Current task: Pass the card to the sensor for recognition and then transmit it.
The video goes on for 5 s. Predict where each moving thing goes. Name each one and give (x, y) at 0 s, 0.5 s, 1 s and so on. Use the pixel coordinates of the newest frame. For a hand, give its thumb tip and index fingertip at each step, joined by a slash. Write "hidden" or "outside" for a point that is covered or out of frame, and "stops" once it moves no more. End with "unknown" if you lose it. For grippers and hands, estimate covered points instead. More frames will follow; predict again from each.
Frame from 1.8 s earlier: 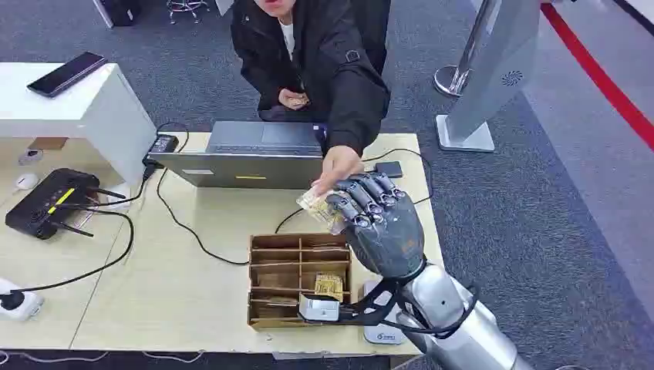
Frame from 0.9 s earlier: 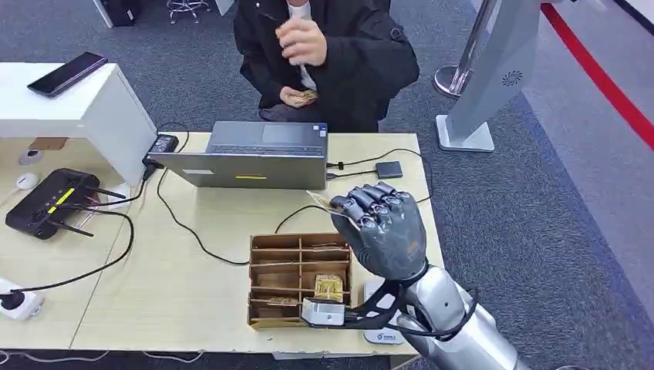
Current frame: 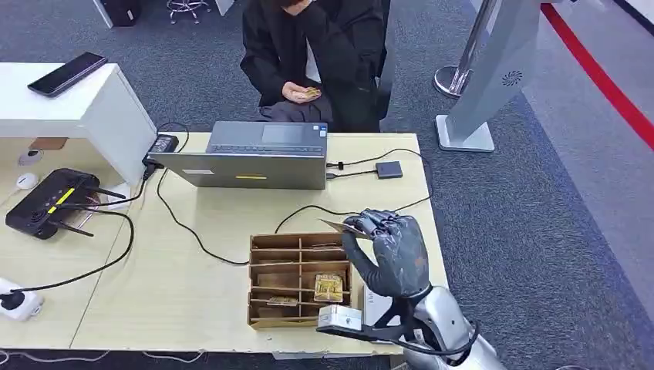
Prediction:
yellow card: (345, 229) (354, 240) (366, 256) (371, 262) (376, 269) (383, 274) (388, 279) (393, 283) (397, 289) (399, 295) (400, 297)
robot hand: (347, 235)/(345, 222) (355, 245)/(357, 230) (368, 262)/(373, 246) (372, 268)/(380, 252) (377, 275)/(387, 258) (383, 280)/(394, 262) (390, 284)/(400, 266) (396, 289)/(407, 271) (401, 294)/(411, 275) (403, 299)/(412, 281) (404, 301)/(412, 284)
human hand on the right: (286, 7)/(285, 1) outside (297, 32)/(295, 41) (305, 33)/(303, 41) (312, 35)/(310, 41) outside outside outside (309, 85)/(304, 98) (305, 90)/(301, 101) (306, 90)/(301, 103)

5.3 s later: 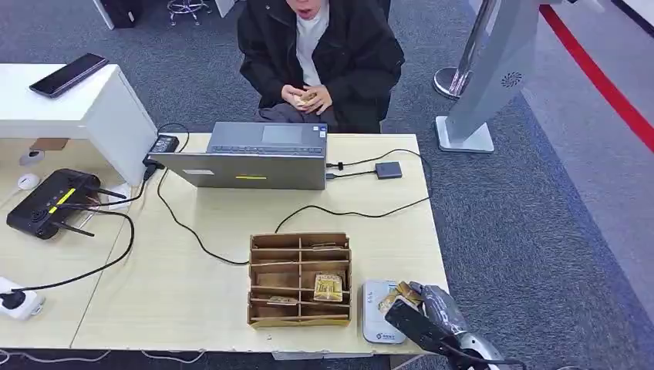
yellow card: (401, 298) (399, 298) (402, 298) (407, 295) (413, 288) (410, 265) (407, 243) (400, 214) (377, 179) (355, 155) (352, 145)
robot hand: (405, 302)/(412, 284) (403, 302)/(409, 284) (405, 302)/(411, 283) (411, 298)/(417, 280) (417, 293)/(424, 275) (413, 272)/(424, 253) (410, 250)/(425, 231) (402, 220)/(417, 203) (380, 186)/(383, 173) (356, 168)/(359, 144) (342, 170)/(355, 116)
human hand on the left: (305, 93)/(308, 106) (299, 99)/(308, 106) (298, 83)/(308, 101) (298, 79)/(307, 102) (295, 81)/(304, 101) (293, 84)/(306, 100) (291, 88)/(308, 99) (289, 90)/(310, 98) stops
human hand on the right: (306, 89)/(300, 103) (306, 93)/(300, 103) (307, 84)/(301, 96) (308, 83)/(300, 96) (309, 82)/(298, 96) (326, 92)/(331, 115) (343, 103)/(364, 135) (357, 109)/(377, 153) (352, 125)/(356, 167) (336, 141)/(342, 166) (335, 134)/(342, 148)

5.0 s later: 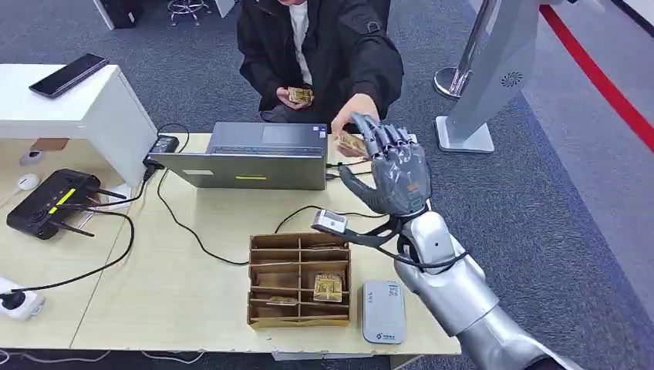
yellow card: (352, 145) (317, 73) (296, 85) (302, 88) (305, 86) (305, 85) (305, 87) (303, 91) (302, 95) stops
robot hand: (342, 170)/(355, 116) (328, 187)/(358, 110) (327, 215)/(357, 126) (323, 252)/(352, 157) (308, 277)/(340, 186) (301, 276)/(323, 201) (311, 266)/(308, 207) (314, 266)/(307, 211) (317, 267)/(306, 215) (318, 266)/(305, 219) (318, 266)/(305, 223)
human hand on the left: (289, 93)/(310, 101) (290, 89)/(308, 100) (291, 85)/(304, 100) (296, 81)/(306, 99) (300, 77)/(308, 98) (301, 74)/(309, 97) (302, 75)/(307, 99) (300, 83)/(306, 100) (298, 90)/(306, 102) (298, 95)/(306, 102) (302, 95)/(305, 102)
human hand on the right: (335, 134)/(342, 148) (314, 75)/(321, 86) (299, 83)/(294, 95) (306, 86)/(299, 97) (305, 85)/(297, 96) (304, 85)/(296, 97) (304, 89)/(297, 102) (306, 90)/(299, 105) (308, 91)/(301, 108) stops

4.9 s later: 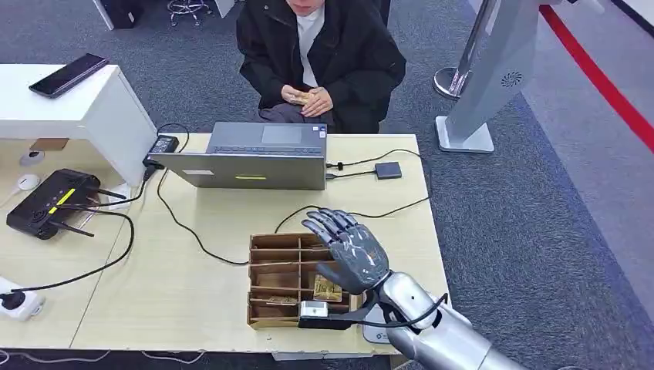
yellow packaged card: (327, 248) (327, 248) (327, 248) (327, 249) (327, 250) (326, 250) (321, 249) (316, 241) (315, 230) (315, 219) (320, 182)
robot hand: (318, 266)/(305, 222) (321, 265)/(308, 229) (325, 266)/(312, 231) (326, 264)/(317, 237) (327, 261)/(321, 244) (328, 258)/(325, 247) (327, 256)/(325, 245) (329, 253)/(327, 242) (330, 245)/(329, 234) (331, 237)/(331, 226) (335, 198)/(335, 187)
human hand on the right: (310, 92)/(302, 110) (308, 95)/(302, 110) (308, 94)/(301, 110) (308, 95)/(302, 110) (308, 96)/(302, 110) (309, 96)/(304, 110) (310, 92)/(304, 105) (310, 87)/(303, 98) (310, 86)/(305, 99) (311, 85)/(307, 100) (321, 118)/(316, 129)

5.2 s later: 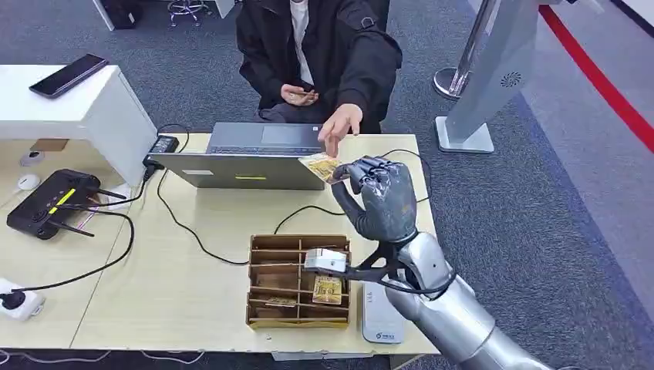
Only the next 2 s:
yellow packaged card: (322, 168) (318, 154) (306, 110) (302, 96) (299, 97)
robot hand: (336, 184)/(336, 173) (329, 168)/(328, 155) (310, 178)/(320, 119) (297, 186)/(320, 110) (326, 227)/(349, 136)
human hand on the left: (305, 90)/(315, 96) (304, 90)/(314, 97) (295, 89)/(306, 99) (297, 92)/(305, 102) (295, 95)/(302, 104)
human hand on the right: (325, 131)/(320, 140) (324, 139)/(319, 152) (312, 101)/(310, 117) (303, 89)/(301, 101) (301, 93)/(296, 103)

